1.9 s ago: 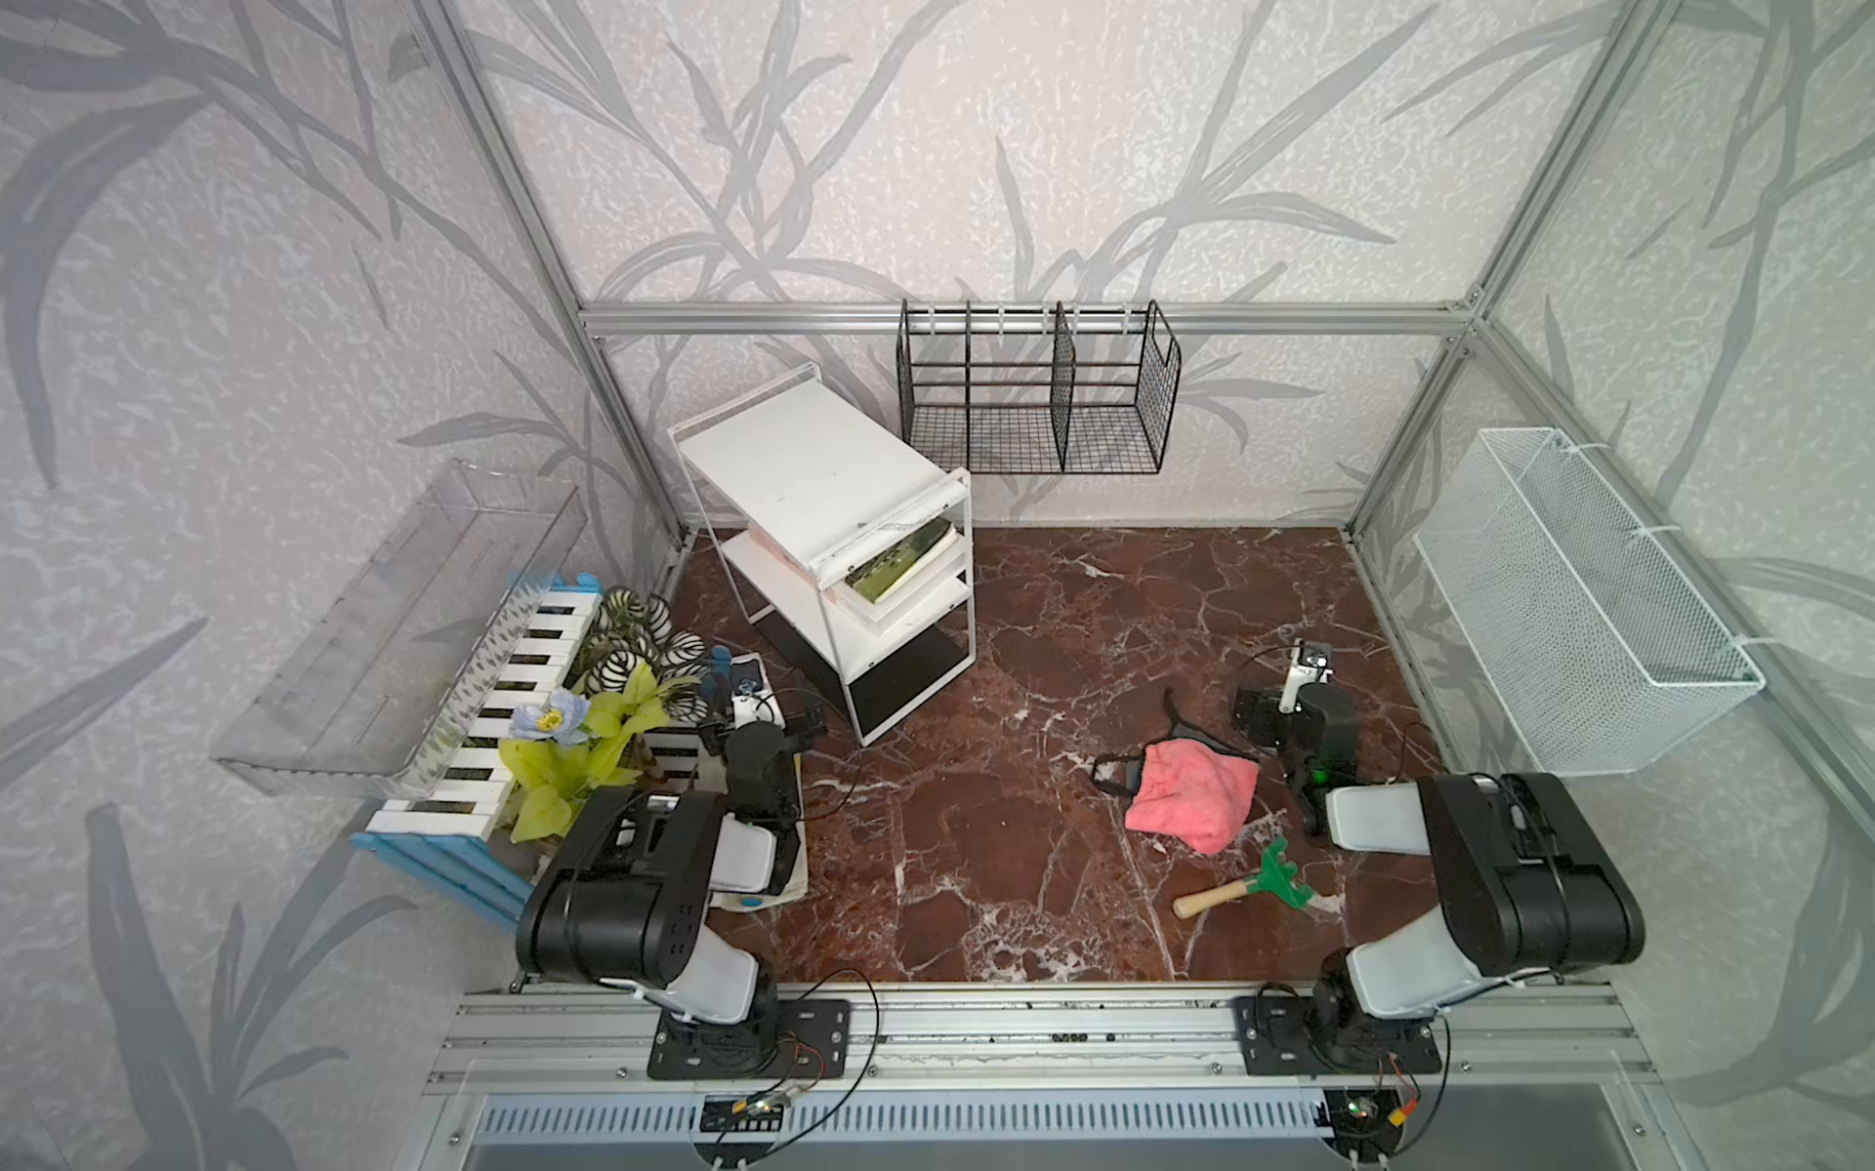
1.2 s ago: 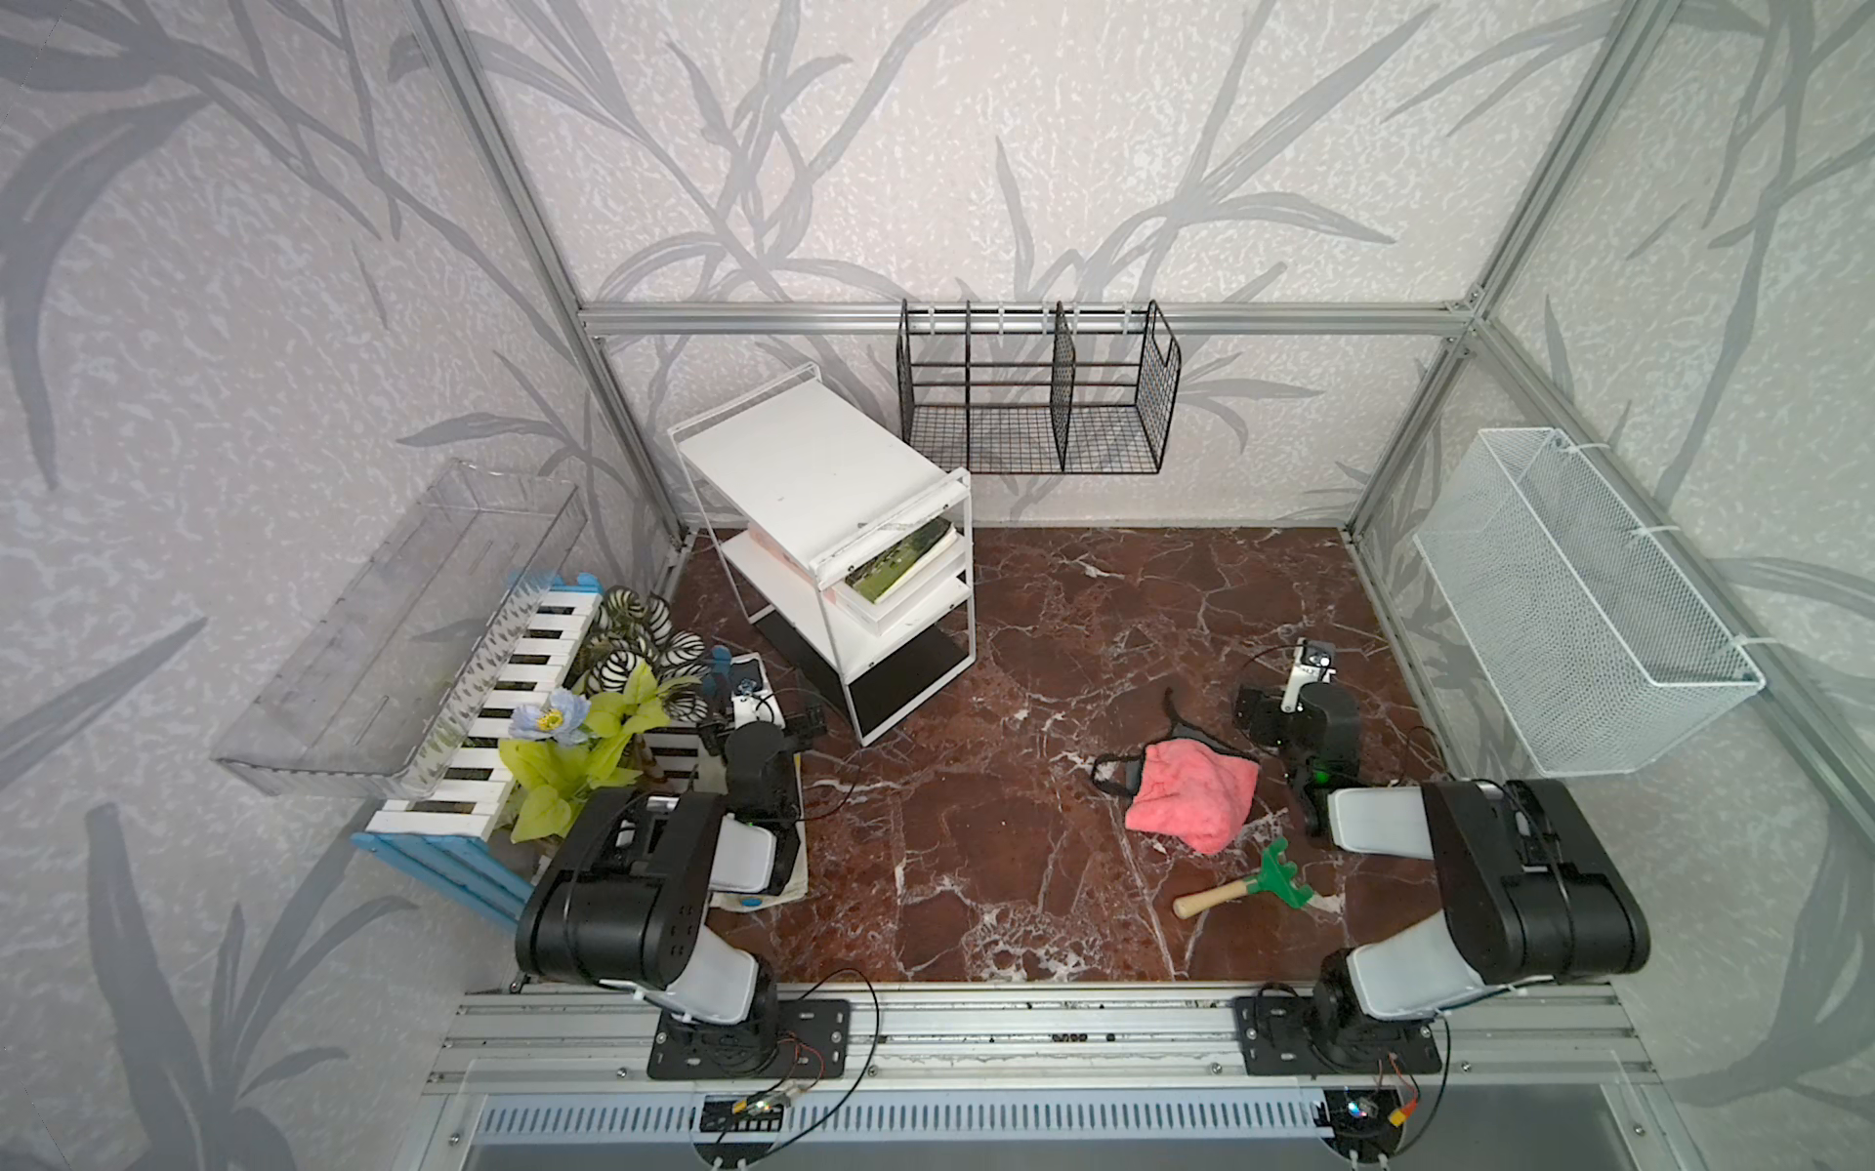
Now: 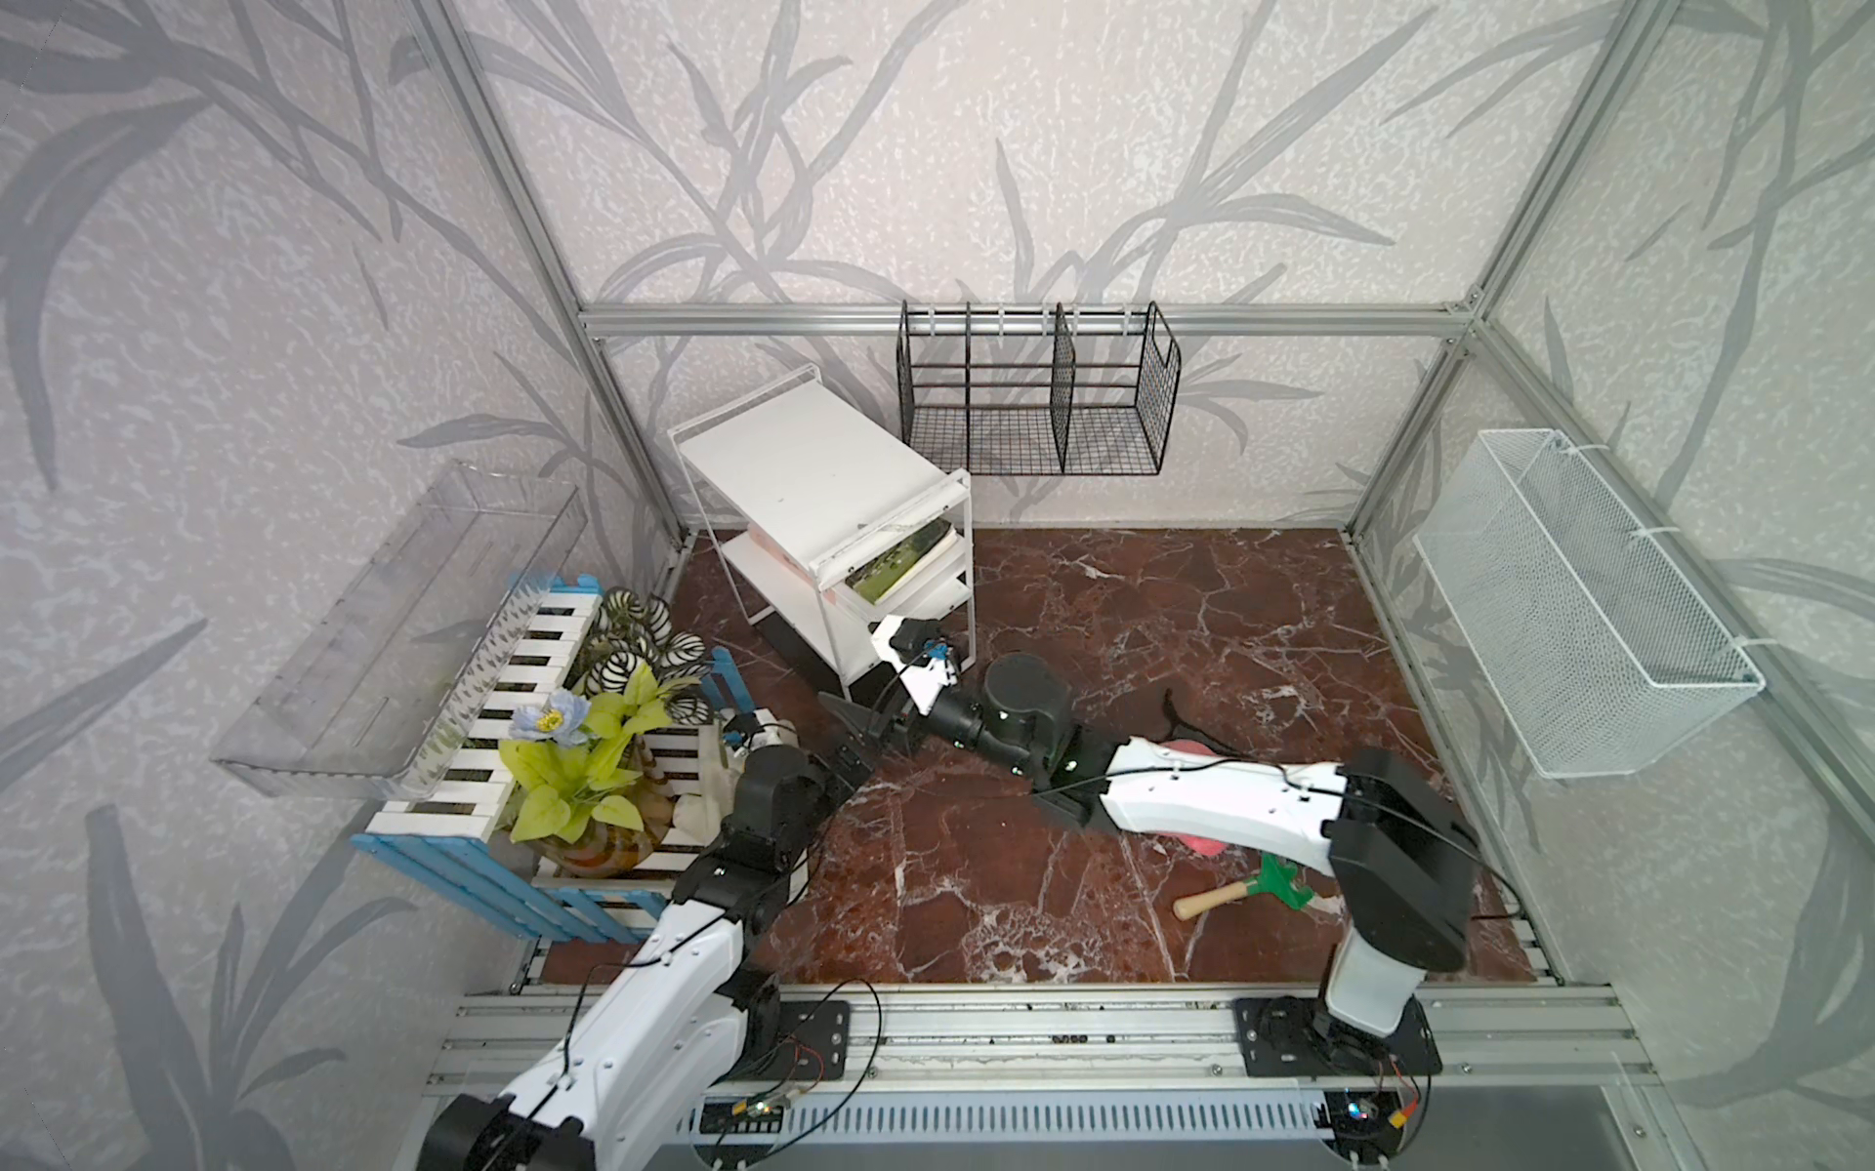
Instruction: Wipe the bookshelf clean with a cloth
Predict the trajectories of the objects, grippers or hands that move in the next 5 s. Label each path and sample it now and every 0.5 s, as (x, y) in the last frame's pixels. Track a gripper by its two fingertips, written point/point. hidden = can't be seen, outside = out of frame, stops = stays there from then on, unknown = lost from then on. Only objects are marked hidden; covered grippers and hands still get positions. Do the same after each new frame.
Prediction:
white bookshelf: (832, 550) (832, 550) (858, 574) (948, 582) (1011, 581) (1046, 571) stops
pink cloth: (1186, 790) (1186, 790) (1186, 790) (1186, 790) (1186, 790) (1186, 790) (1186, 790) (1186, 790) (1099, 755) (1011, 719) (1021, 701)
left gripper: (826, 697)/(888, 732) (844, 717)/(873, 755) (858, 697)/(885, 735) (898, 689)/(910, 730) (930, 677)/(929, 716) (937, 644)/(929, 685) (955, 667)/(943, 703) (891, 679)/(903, 717) (915, 651)/(917, 683) (938, 623)/(932, 648) (943, 618)/(934, 641)
right gripper: (870, 717)/(882, 679) (817, 659)/(832, 626) (937, 650)/(943, 635) (1057, 641)/(1066, 626) (1129, 624)/(1140, 612) (1163, 609)/(1175, 597) (1169, 629)/(1183, 603) (1192, 793)/(1219, 761) (1097, 767)/(1114, 743) (1001, 740)/(1009, 724) (1006, 723)/(1012, 710)

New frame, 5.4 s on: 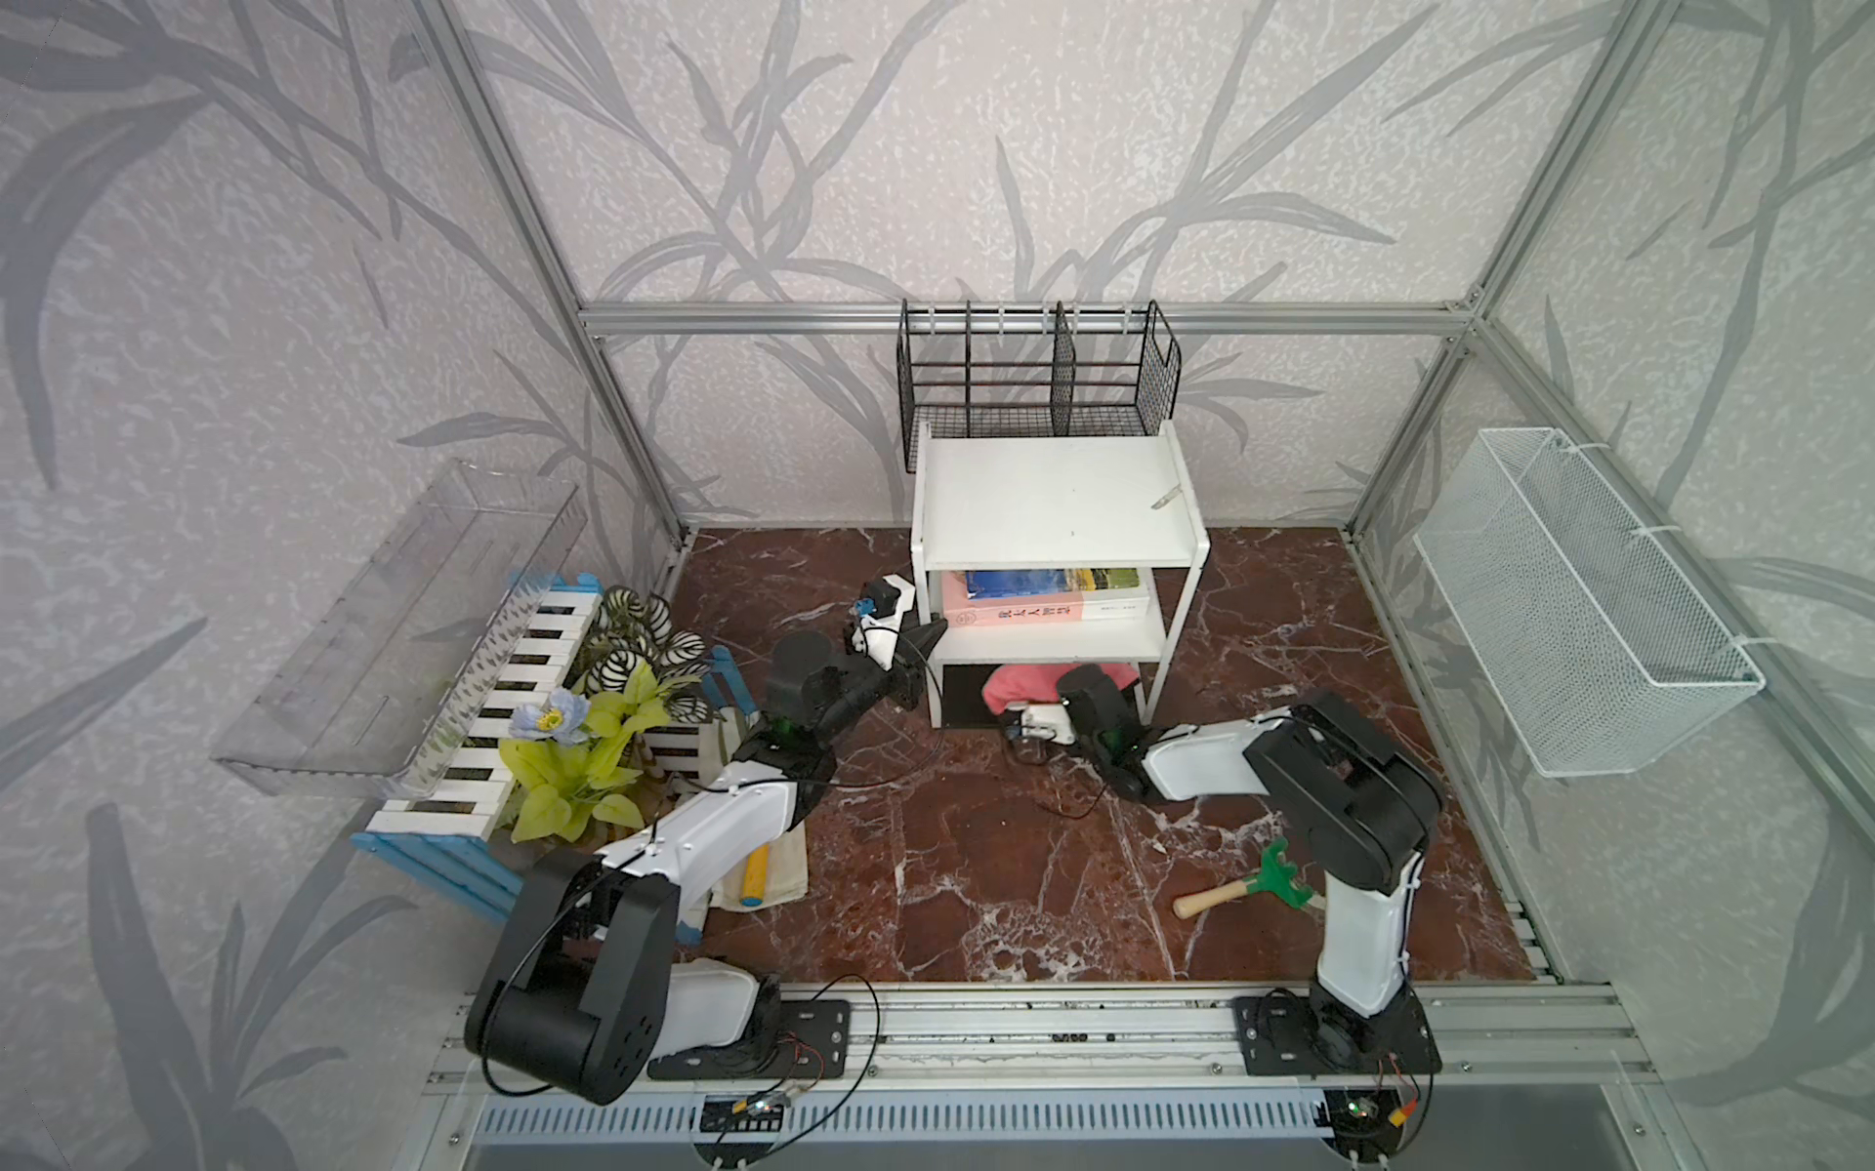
pink cloth: (1049, 691) (1031, 691) (1014, 691) (983, 706) (952, 720) (946, 707) (967, 693) (1006, 689) (1008, 707) (1108, 716) (1123, 711)
right gripper: (1031, 711)/(1037, 700) (1021, 711)/(1027, 700) (1011, 711)/(1017, 700) (981, 732)/(986, 719) (952, 752)/(955, 738) (949, 734)/(953, 720) (970, 715)/(976, 701) (1004, 701)/(1008, 688) (1009, 712)/(1013, 697) (1107, 726)/(1112, 712) (1126, 727)/(1131, 713)

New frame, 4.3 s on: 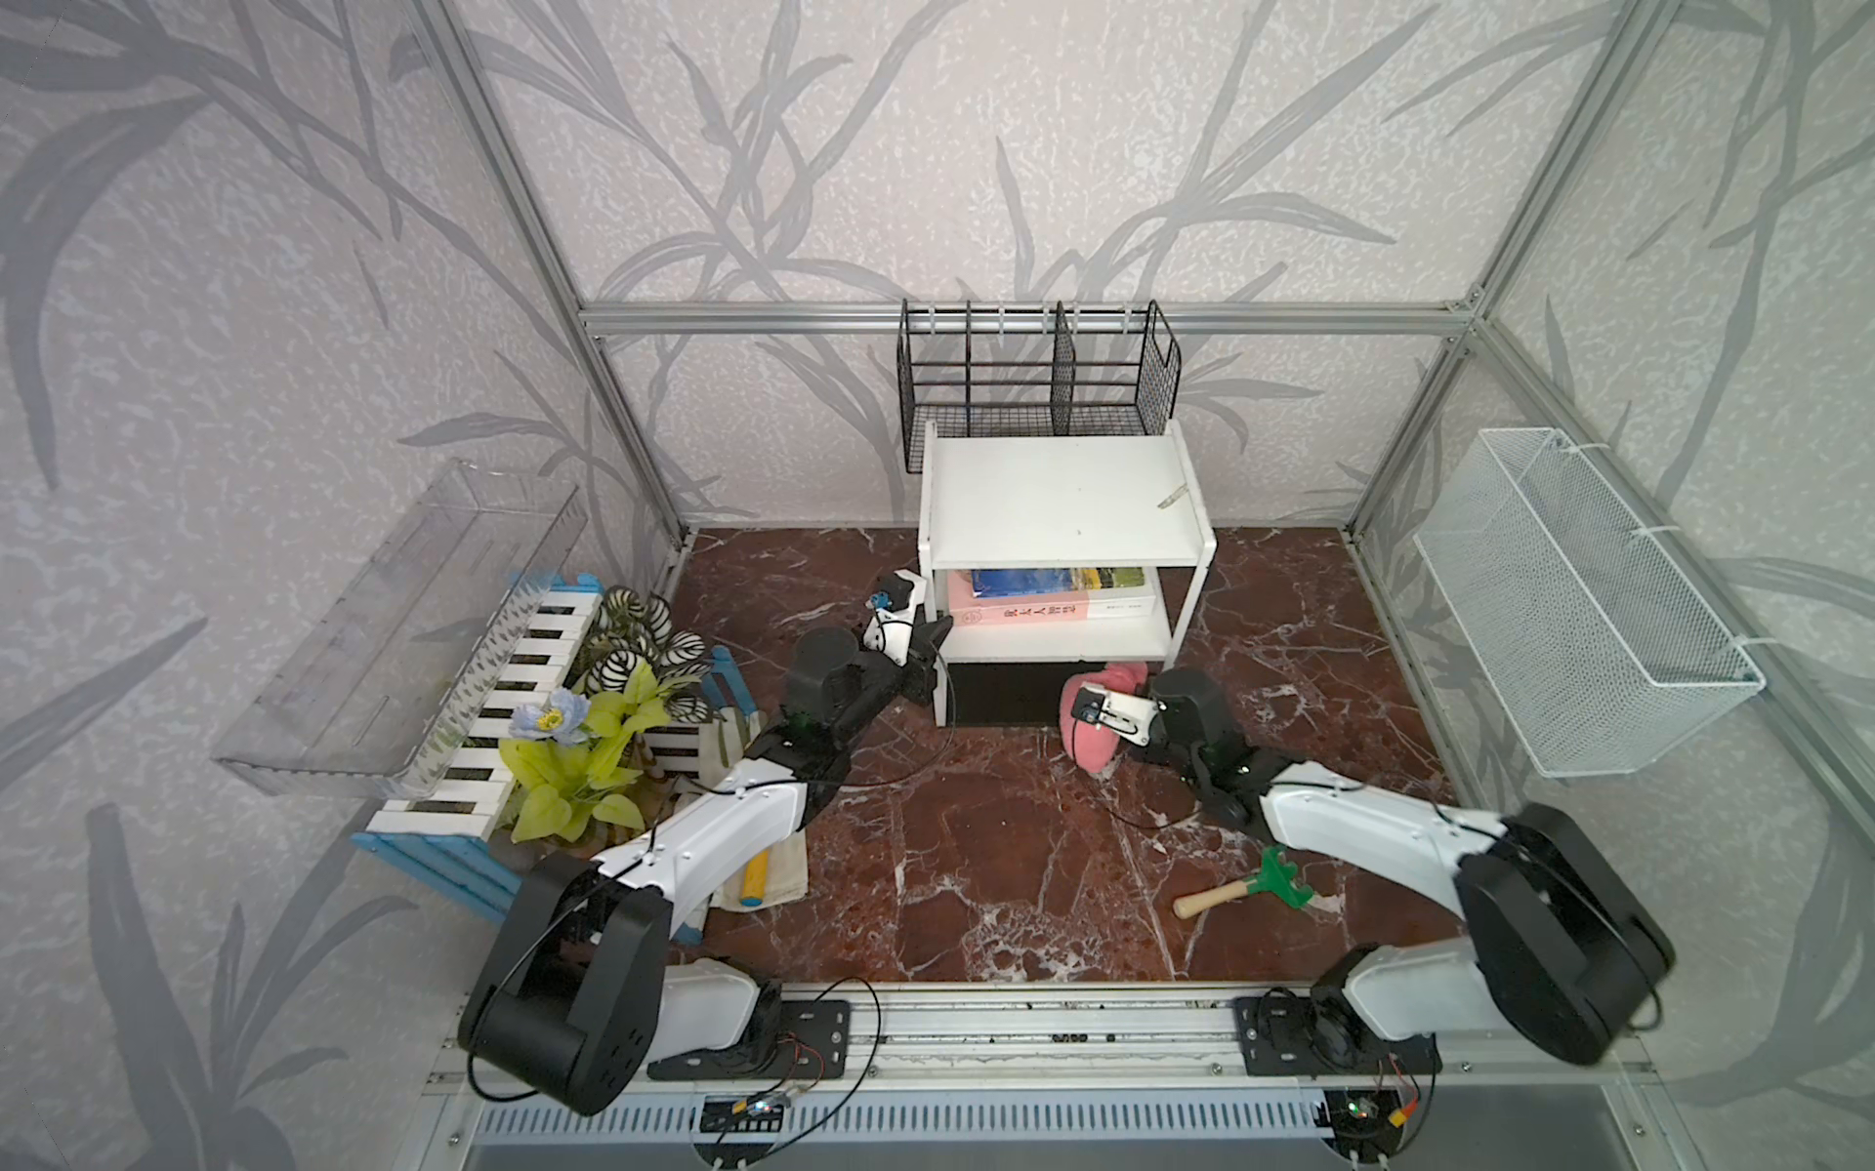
pink cloth: (1102, 717) (1117, 713) (1133, 709) (1145, 707) (1151, 698) (1170, 641) (1116, 676) (1116, 676) (1163, 639) (1176, 606) (1175, 588)
right gripper: (1099, 726)/(1105, 711) (1118, 727)/(1123, 712) (1138, 728)/(1142, 713) (1155, 729)/(1157, 714) (1163, 714)/(1164, 700) (1177, 662)/(1180, 650) (1139, 685)/(1139, 673) (1137, 685)/(1137, 673) (1162, 622)/(1162, 610) (1177, 593)/(1177, 581) (1181, 587)/(1181, 575)

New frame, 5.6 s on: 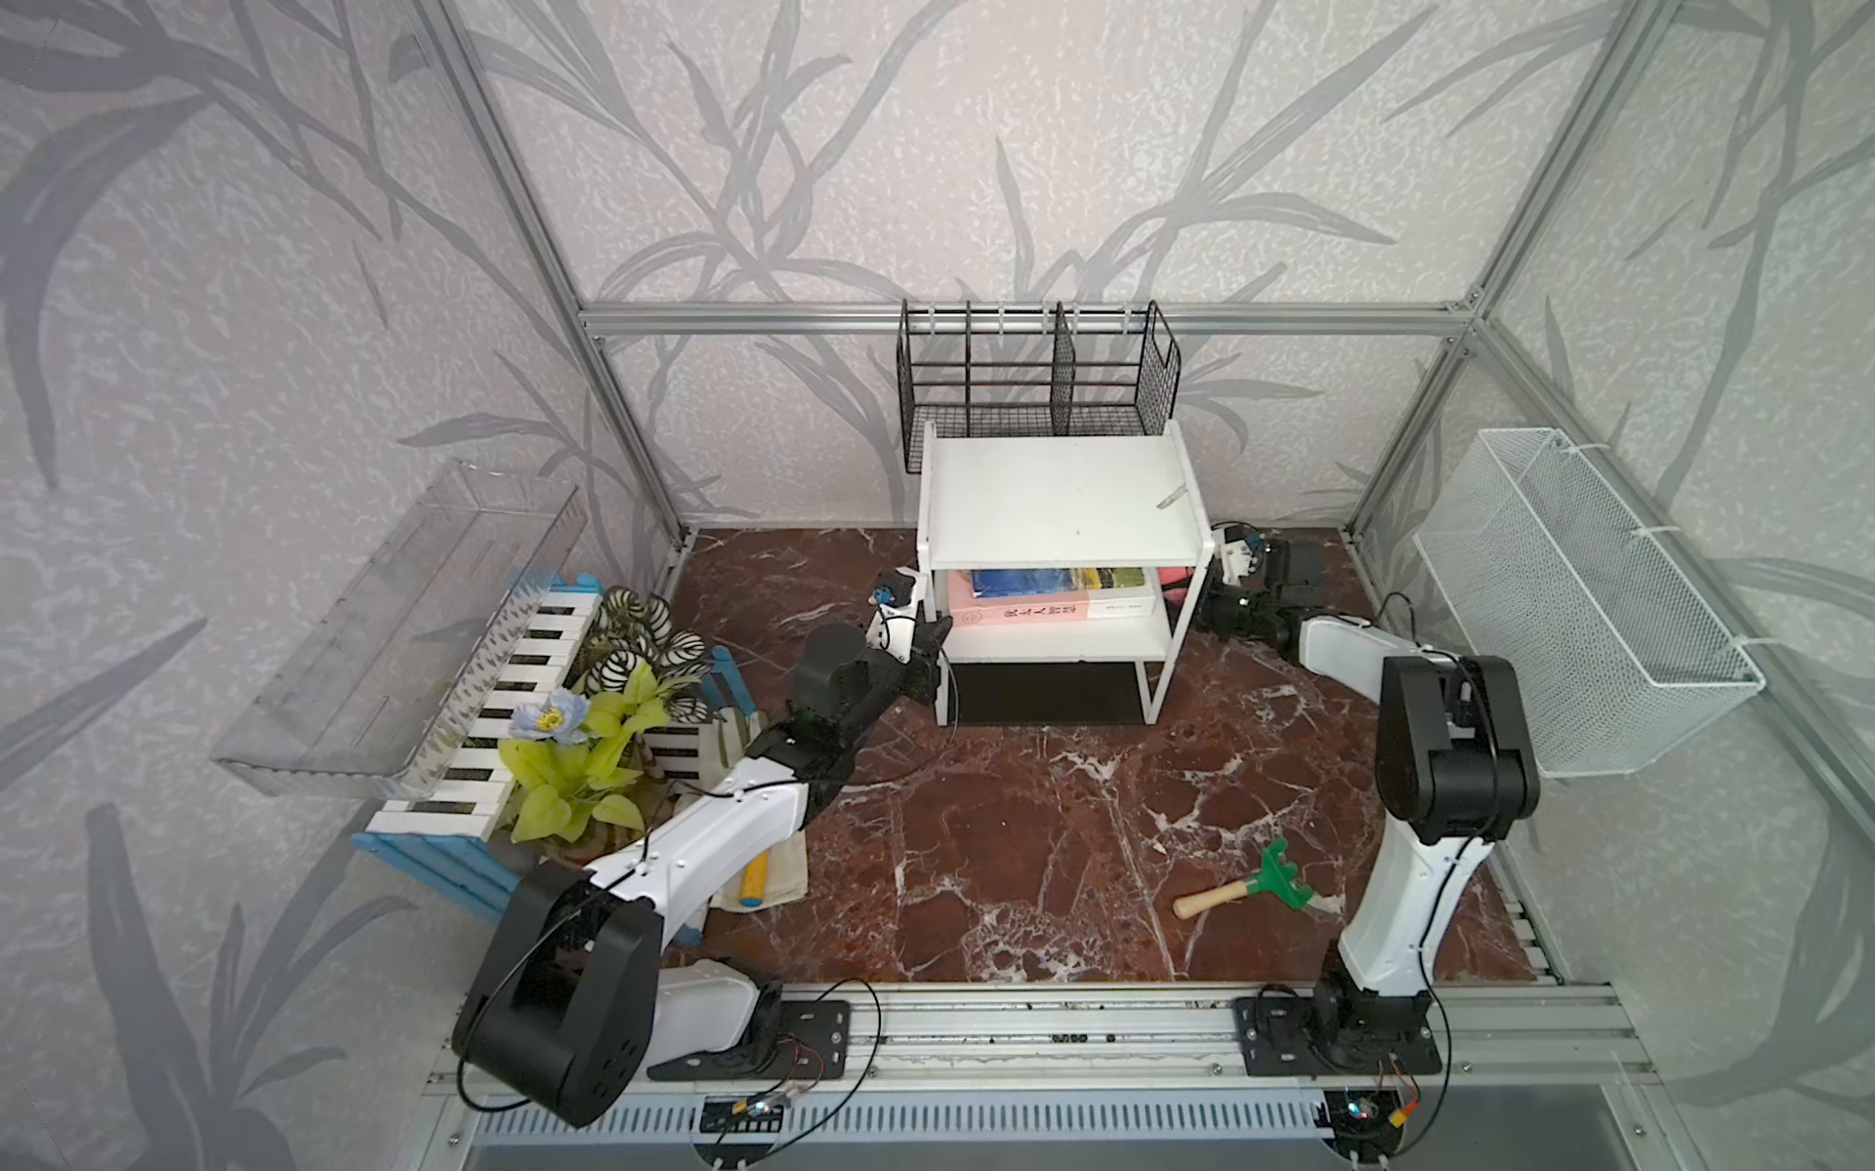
pink cloth: (1169, 585) (1197, 654) (1204, 712) (1131, 731) (1048, 741) (925, 716) (890, 707) (914, 710) (921, 673) (911, 597) (914, 629)
left gripper: (949, 618)/(941, 641) (943, 629)/(936, 670) (950, 651)/(945, 707) (1010, 717)/(1012, 771) (1035, 763)/(1044, 811) (921, 730)/(932, 752) (890, 716)/(900, 728) (914, 713)/(920, 727) (924, 677)/(928, 692) (922, 615)/(926, 629) (926, 645)/(929, 659)
right gripper: (1172, 600)/(1175, 588) (1201, 673)/(1206, 662) (1210, 736)/(1216, 724) (1137, 756)/(1143, 745) (1092, 767)/(1097, 750) (1164, 738)/(1161, 693) (1189, 694)/(1186, 647) (1184, 641)/(1186, 609) (1181, 609)/(1186, 585) stops

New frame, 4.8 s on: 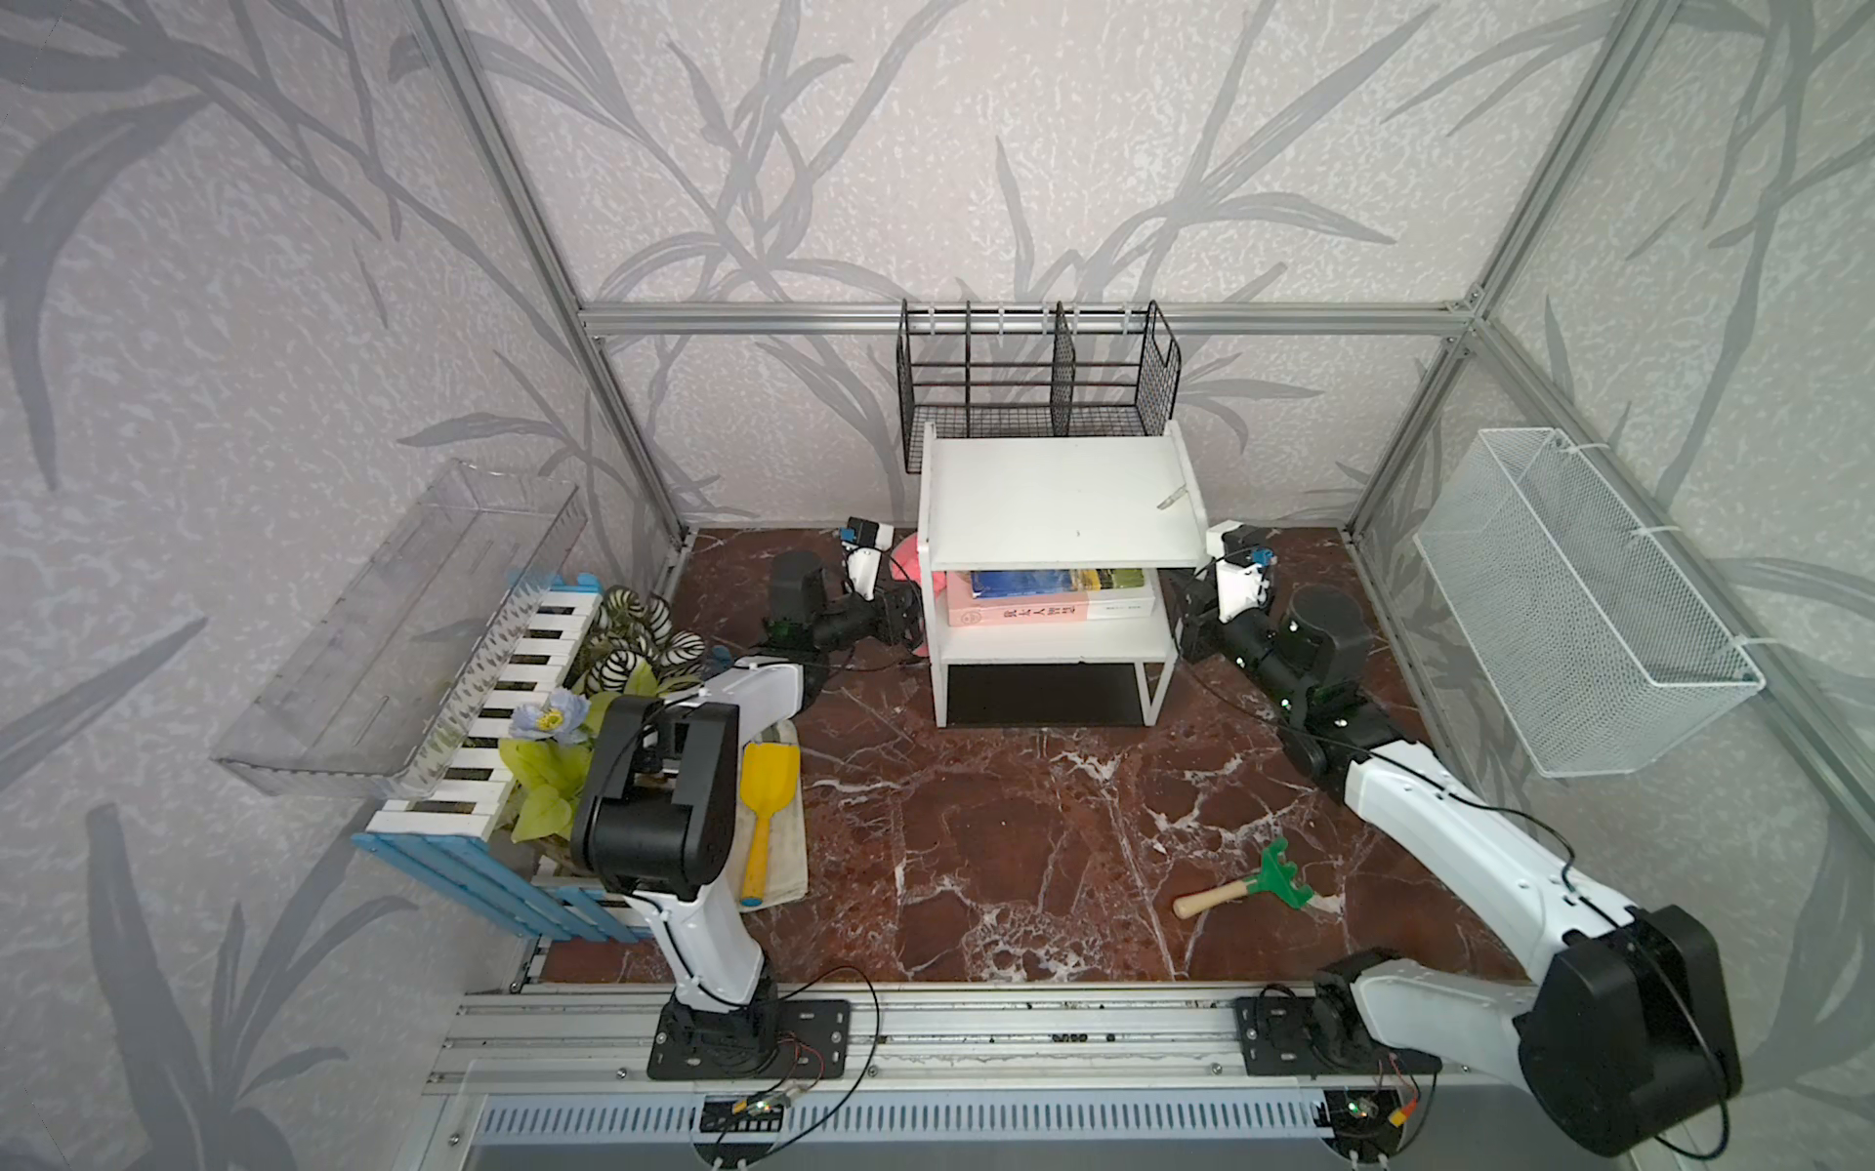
pink cloth: (914, 571) (914, 717) (946, 706) (952, 659) (948, 650) (945, 642) (934, 642) (917, 649) (919, 601) (918, 591) (926, 486)
left gripper: (929, 597)/(932, 612) (923, 717)/(926, 729) (955, 682)/(955, 697) (958, 624)/(958, 638) (953, 625)/(953, 639) (948, 626)/(948, 641) (939, 633)/(940, 648) (925, 645)/(928, 659) (932, 596)/(933, 610) (930, 583)/(930, 597) (934, 501)/(934, 515)

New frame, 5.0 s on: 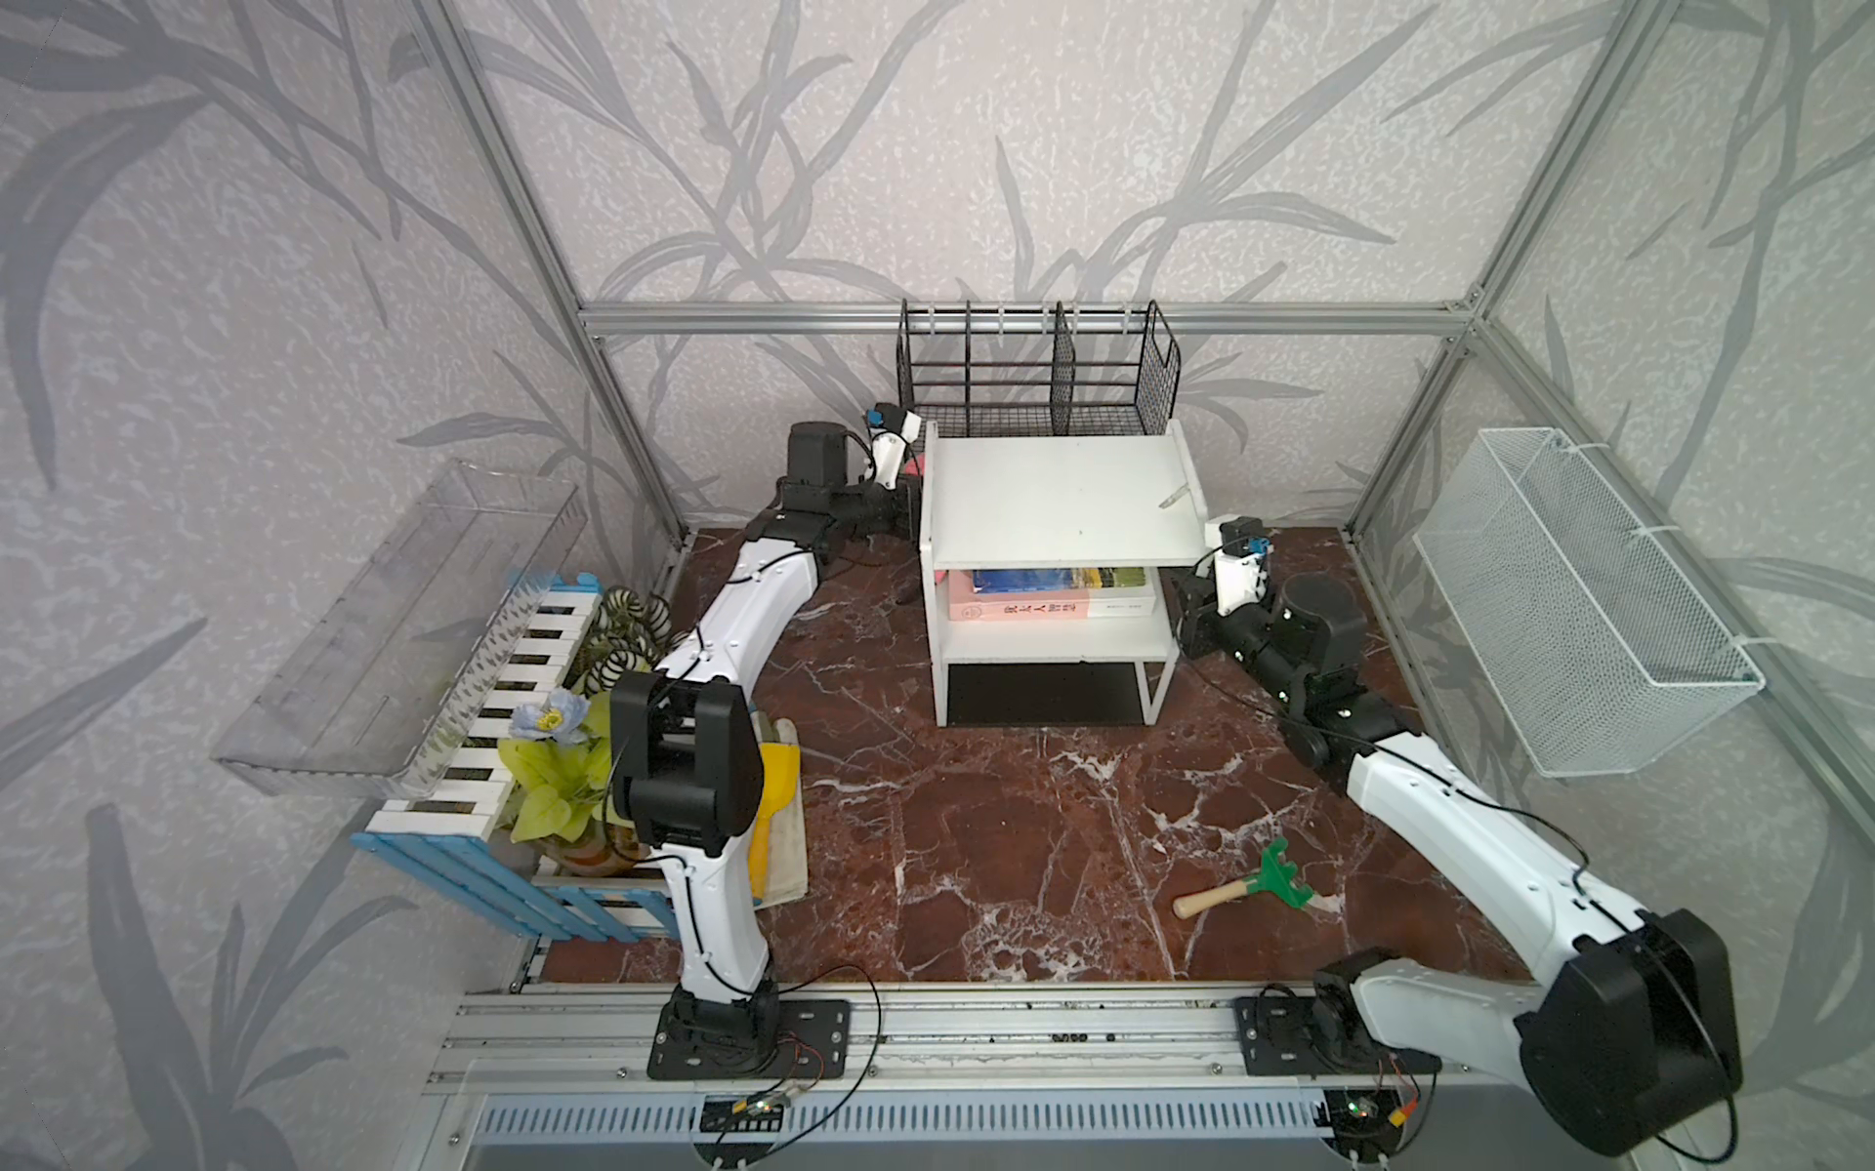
pink cloth: (926, 486) (923, 506) (914, 515) (882, 581) (914, 599) (899, 607) (924, 651) (960, 680) (993, 673) (1045, 703) (1072, 695)
left gripper: (934, 501)/(934, 515) (934, 536)/(934, 550) (929, 518)/(929, 533) (890, 589)/(892, 604) (917, 608)/(920, 622) (905, 621)/(910, 635) (928, 667)/(934, 680) (960, 695)/(965, 708) (987, 685)/(990, 700) (1029, 716)/(1030, 733) (1012, 694)/(1032, 745)
right gripper: (1181, 609)/(1186, 585) (1181, 609)/(1186, 585) (1181, 609)/(1186, 585) (1181, 609)/(1186, 585) (1181, 609)/(1186, 585) (1181, 609)/(1186, 585) (1181, 609)/(1186, 585) (1184, 636)/(1205, 611) (1192, 703)/(1251, 673) (1096, 719)/(1119, 703) (1065, 700)/(1073, 690)

